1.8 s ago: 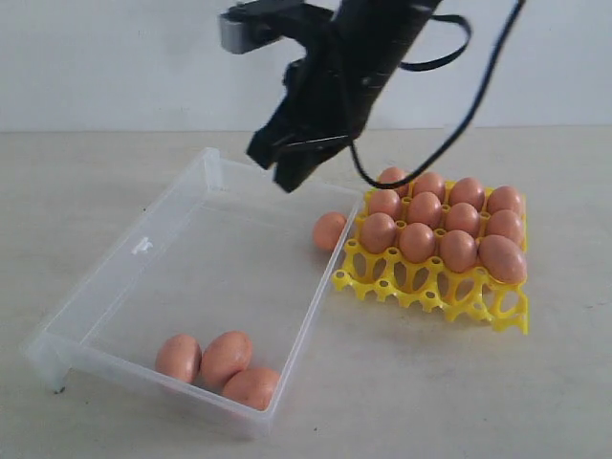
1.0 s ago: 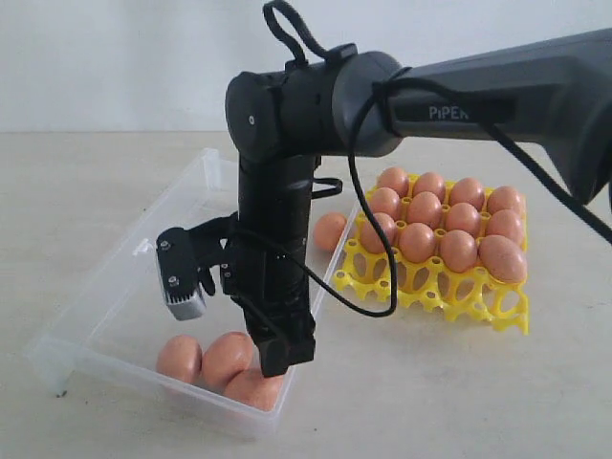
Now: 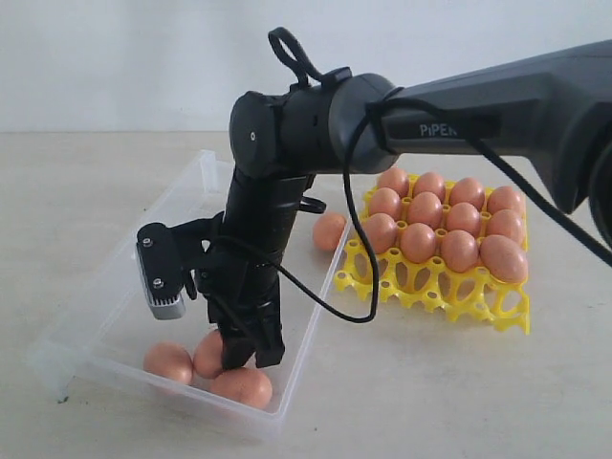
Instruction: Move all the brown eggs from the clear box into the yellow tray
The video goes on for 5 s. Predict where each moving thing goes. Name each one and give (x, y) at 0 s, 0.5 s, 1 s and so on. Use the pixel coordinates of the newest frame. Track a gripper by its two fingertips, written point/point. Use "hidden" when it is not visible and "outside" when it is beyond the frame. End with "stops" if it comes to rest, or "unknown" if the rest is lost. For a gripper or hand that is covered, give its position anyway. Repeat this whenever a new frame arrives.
brown egg: (217, 353) (214, 343) (194, 290) (195, 200) (295, 175) (382, 196) (378, 229) (371, 241) (370, 245) (370, 251) (369, 258)
brown egg: (168, 365) (174, 366) (177, 367) (181, 361) (194, 346) (208, 331) (224, 318) (239, 304) (255, 291) (275, 276) (294, 261)
robot's right gripper: (230, 366)/(216, 321) (226, 369)/(215, 329) (205, 360)/(219, 322) (127, 175)/(171, 150) (358, 179)/(403, 187) (360, 216)/(381, 208) (352, 239)/(373, 229) (351, 258)/(371, 244) (351, 247)/(371, 233) (349, 242)/(372, 227) (336, 129)/(337, 129)

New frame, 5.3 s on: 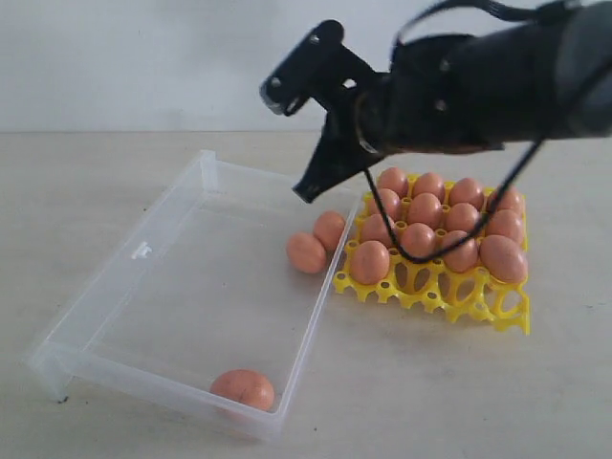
brown egg: (306, 252) (306, 252) (307, 252) (307, 255) (255, 220) (169, 159) (109, 114) (197, 129) (417, 121) (554, 75) (465, 174)
robot's right gripper: (340, 138)/(340, 138) (253, 249)/(282, 224) (272, 259)/(307, 227) (285, 272)/(318, 244) (285, 270)/(313, 248) (175, 64)/(221, 58) (52, 117)/(108, 107) (132, 97)/(189, 84) (426, 112)/(475, 120) (526, 51)/(560, 57) (395, 199)/(411, 192)

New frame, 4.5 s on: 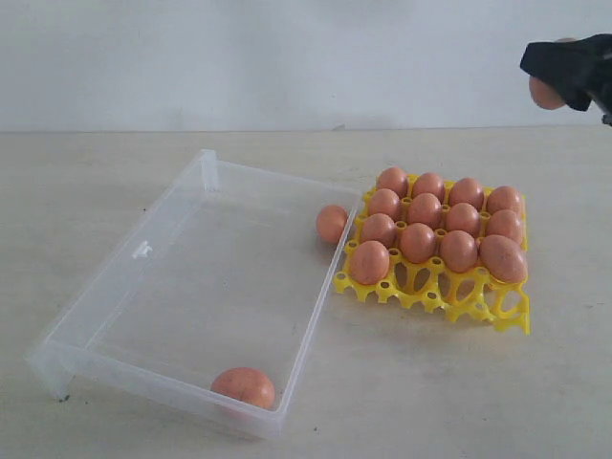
brown egg: (554, 75) (465, 174) (413, 233) (412, 238) (407, 251) (409, 264) (410, 272) stops
robot's right gripper: (526, 51)/(560, 57) (395, 199)/(411, 192) (391, 236)/(409, 219) (389, 237)/(406, 219) (376, 252)/(392, 232) (375, 245)/(397, 224) (366, 224)/(391, 205) (298, 110)/(299, 109) (270, 27)/(271, 26) (226, 182)/(227, 182) (137, 291)/(138, 290)

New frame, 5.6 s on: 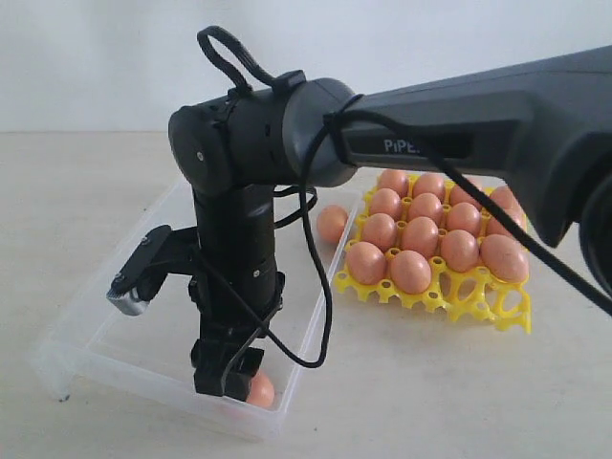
brown egg: (244, 390) (261, 364) (265, 359) (245, 290) (189, 219) (256, 140) (447, 80) (449, 113) (461, 204) (467, 255) (466, 255)
robot's right gripper: (233, 399)/(253, 338) (225, 406)/(252, 349) (235, 385)/(265, 346) (247, 336)/(270, 297) (171, 234)/(207, 202) (192, 164)/(239, 159) outside/(579, 28) outside/(464, 17) (436, 230)/(458, 228) (441, 236)/(466, 230) (439, 236)/(463, 229)

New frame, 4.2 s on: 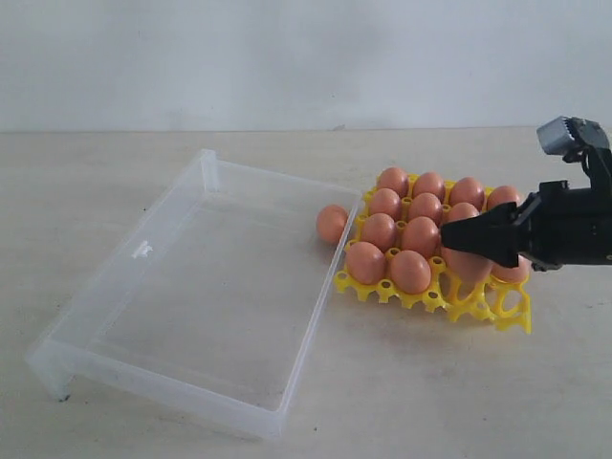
brown egg: (469, 255) (467, 255) (465, 255) (463, 258) (460, 274) (458, 284) stops
robot's right gripper: (442, 234)/(466, 229) (437, 246)/(461, 240) (439, 235)/(463, 228) (439, 236)/(463, 228) (435, 238)/(465, 228) (409, 105)/(410, 104) (326, 90)/(326, 90) (393, 172)/(393, 172) (329, 125)/(330, 125) (300, 207)/(324, 187) (294, 222)/(330, 203)

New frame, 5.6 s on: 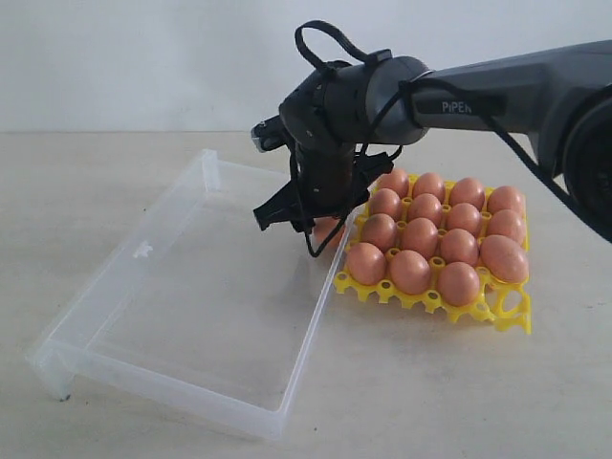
brown egg: (365, 262) (368, 264) (374, 266) (382, 269) stops
brown egg: (410, 272) (413, 273) (419, 275) (427, 277) stops
brown egg: (458, 284) (461, 284) (468, 286) (477, 287) stops
brown egg: (329, 229) (330, 227) (320, 227) (297, 203) (261, 181) hidden hidden (544, 107) (530, 226) (540, 265) (530, 280)
clear plastic box: (199, 295) (202, 295) (205, 296) (210, 296) stops
yellow egg tray: (436, 252) (438, 253) (445, 255) (452, 257) stops
robot's right gripper: (307, 227)/(343, 210) (309, 222)/(346, 209) (309, 247)/(342, 233) (297, 230)/(331, 219) (221, 184)/(258, 173) (231, 147)/(274, 134) (460, 99)/(513, 91) (568, 85)/(610, 89) (473, 236)/(501, 234) (518, 257)/(555, 249) (502, 277)/(536, 269)

